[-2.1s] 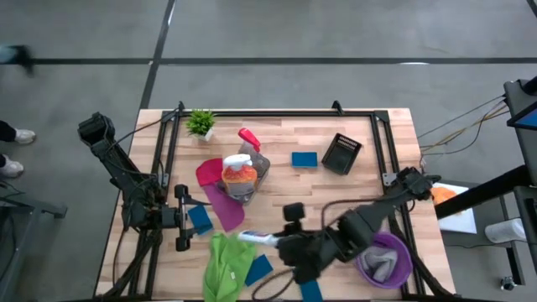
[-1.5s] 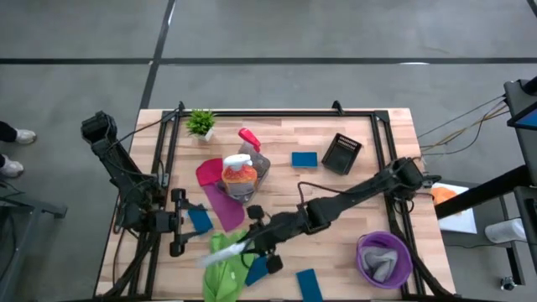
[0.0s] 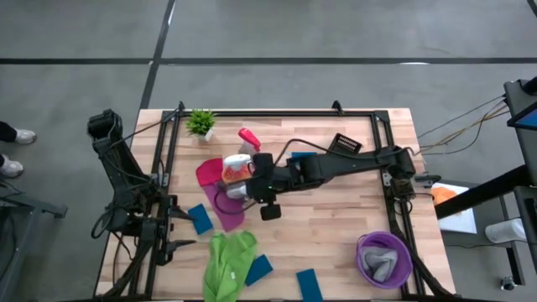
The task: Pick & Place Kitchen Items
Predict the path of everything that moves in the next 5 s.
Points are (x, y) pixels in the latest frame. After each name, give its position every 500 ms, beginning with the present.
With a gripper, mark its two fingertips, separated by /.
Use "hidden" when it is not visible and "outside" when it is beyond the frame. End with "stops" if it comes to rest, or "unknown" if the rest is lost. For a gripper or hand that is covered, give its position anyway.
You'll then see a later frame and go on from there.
robot's left gripper: (197, 221)/(195, 242) (197, 220)/(196, 241) (197, 219)/(196, 240) (197, 219)/(196, 240) (202, 212)/(203, 232) (205, 208)/(206, 227) (206, 204)/(208, 222) (218, 213)/(217, 227) (215, 203)/(217, 213) (210, 197)/(213, 210) (214, 197)/(218, 211)
robot's right gripper: (250, 191)/(249, 185) (246, 194)/(245, 188) (240, 194)/(238, 178) (214, 221)/(208, 202) (217, 238)/(211, 217) (249, 237)/(244, 216) (291, 245)/(292, 225) (308, 251)/(311, 231) stops

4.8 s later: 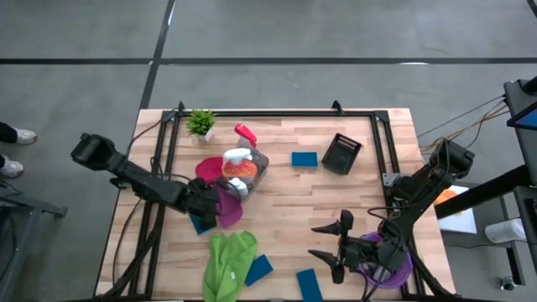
white bottle: (237, 189) (237, 189) (231, 195) (226, 198) stops
clear plastic bin: (243, 174) (243, 174) (237, 180) (232, 184) stops
orange soap bottle: (239, 166) (239, 166) (232, 173) (228, 177) stops
spray bottle with red nozzle: (246, 145) (246, 145) (238, 151) (234, 155) stops
magenta cloth: (223, 202) (223, 202) (221, 205) (219, 208) (216, 213) (229, 228) (247, 235) (260, 231) (274, 226) (271, 236) (297, 248)
robot's left gripper: (212, 196)/(216, 212) (216, 203)/(217, 209) (211, 207)/(211, 208) (203, 204)/(203, 204) (201, 202)/(201, 202) (212, 217)/(212, 217) (240, 224)/(240, 224) (258, 218)/(258, 218) (262, 219)/(262, 219) (257, 224)/(257, 225) (256, 220)/(254, 226)
robot's right gripper: (308, 250)/(311, 230) (309, 251)/(311, 231) (309, 251)/(311, 231) (309, 250)/(312, 231) (309, 249)/(312, 230) (308, 254)/(309, 235) (304, 256)/(304, 235) (290, 243)/(292, 225) (278, 230)/(282, 214) (283, 230)/(283, 229) (296, 279)/(296, 278)

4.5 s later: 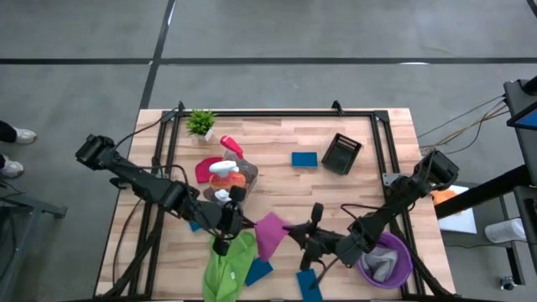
magenta cloth: (271, 236) (297, 248) (323, 259) (351, 257) (369, 259) (365, 255) (370, 253) stops
robot's left gripper: (257, 224)/(257, 225) (256, 220)/(254, 226) (255, 229)/(253, 235) stops
robot's right gripper: (283, 230)/(283, 229) (296, 279)/(296, 278) (328, 267)/(328, 267) (355, 251)/(355, 251) (376, 249)/(376, 249) (377, 263)/(377, 263) (381, 268)/(381, 268) (377, 265)/(377, 265) (374, 265)/(374, 258) (375, 270)/(377, 253) (354, 261)/(354, 242)

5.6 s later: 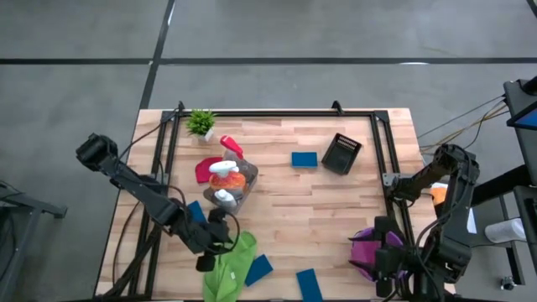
green cloth: (228, 267) (228, 267) (228, 267) (228, 267) (228, 266) (226, 262) (234, 248) (250, 233) (256, 231) stops
blue sponge: (257, 270) (257, 270) (257, 270) (257, 270) (257, 270) (255, 260) (255, 238) (258, 230) hidden hidden hidden
robot's left gripper: (233, 243)/(231, 250) (236, 236)/(234, 254) (238, 231)/(236, 249) (235, 228)/(234, 245) (235, 234)/(234, 239) (229, 234)/(229, 234) (233, 213)/(233, 213) (240, 209)/(240, 209) (250, 211)/(250, 211) (265, 213)/(265, 213) (265, 219)/(265, 219)
robot's right gripper: (349, 260)/(349, 240) (350, 261)/(349, 241) (350, 261)/(349, 241) (350, 261)/(349, 241) (349, 261)/(349, 241) (348, 259)/(348, 240) (330, 257)/(331, 238) (298, 253)/(298, 235) (276, 240)/(273, 223) (256, 244)/(254, 227) (252, 234)/(252, 234)

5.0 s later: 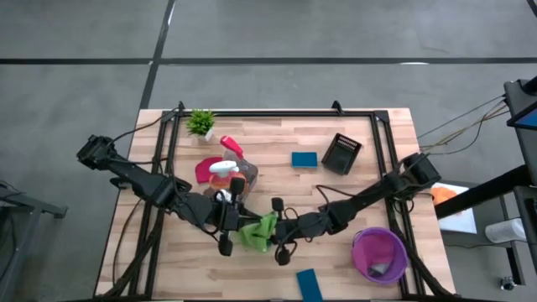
green cloth: (258, 232) (259, 240) (287, 233) (317, 225) (331, 216) (312, 203) (293, 190) (287, 189) (291, 197) (295, 214) (303, 276)
blue sponge: hidden hidden hidden hidden hidden hidden (285, 197) (289, 202) (295, 212) (301, 220) (300, 220)
robot's left gripper: (265, 219)/(265, 219) (255, 224)/(253, 229) (242, 213)/(238, 224) (247, 219)/(243, 229) (247, 217)/(244, 227) (255, 224)/(252, 235) (277, 242)/(274, 252) stops
robot's right gripper: (252, 234)/(252, 233) (260, 256)/(260, 256) (294, 265)/(294, 265) (329, 241)/(329, 241) (338, 191)/(338, 191) (307, 176)/(307, 176) (283, 169)/(283, 168) (297, 174)/(297, 174) (294, 175)/(294, 175) (303, 214)/(303, 214) (321, 282)/(321, 282)

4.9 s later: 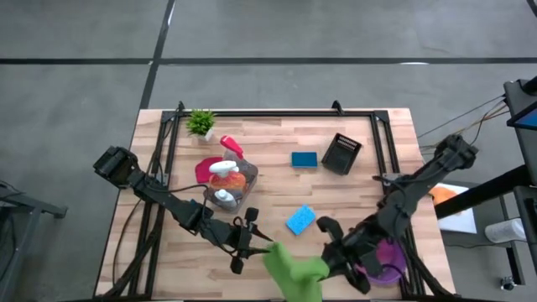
magenta cloth: (373, 252) (373, 252) (373, 252) hidden (375, 250) (375, 243) (374, 236) (374, 227) hidden hidden hidden
green cloth: (295, 276) (349, 273) (366, 229) (364, 251) (357, 257) (356, 251) (354, 245) (352, 239) (344, 240) stops
purple bucket: (379, 255) (379, 255) (379, 255) (379, 255) (378, 254) (378, 247) (377, 239) (376, 231) (369, 221) (367, 217) (367, 214)
robot's right gripper: (317, 281)/(317, 281) (366, 262)/(366, 262) (393, 227)/(393, 227) (390, 256)/(390, 256) (384, 272)/(384, 272) (373, 259)/(373, 259) (369, 257)/(369, 256) (368, 248)/(369, 248) (365, 242)/(365, 242) (366, 235)/(368, 227) (362, 242)/(364, 228)

